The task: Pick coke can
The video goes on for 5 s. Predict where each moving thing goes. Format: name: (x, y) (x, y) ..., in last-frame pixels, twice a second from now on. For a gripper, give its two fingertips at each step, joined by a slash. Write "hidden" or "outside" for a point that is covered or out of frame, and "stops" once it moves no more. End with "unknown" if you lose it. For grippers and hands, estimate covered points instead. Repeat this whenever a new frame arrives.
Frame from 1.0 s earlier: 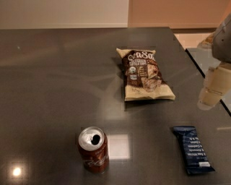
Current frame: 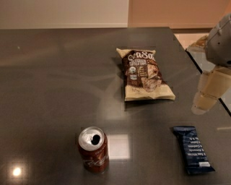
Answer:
red coke can: (93, 150) (93, 150) (93, 150) (93, 150) (93, 150) (93, 150) (93, 150) (93, 150) (93, 150) (95, 146) (96, 142)
robot gripper: (187, 49)/(195, 112) (162, 60)/(181, 129) (143, 69)/(168, 144) (127, 79)/(155, 156) (114, 88)/(142, 165) (101, 96)/(129, 175) (91, 104)/(119, 180) (81, 110)/(111, 184) (74, 120)/(100, 184) (76, 124)/(94, 172) (78, 127)/(88, 159)

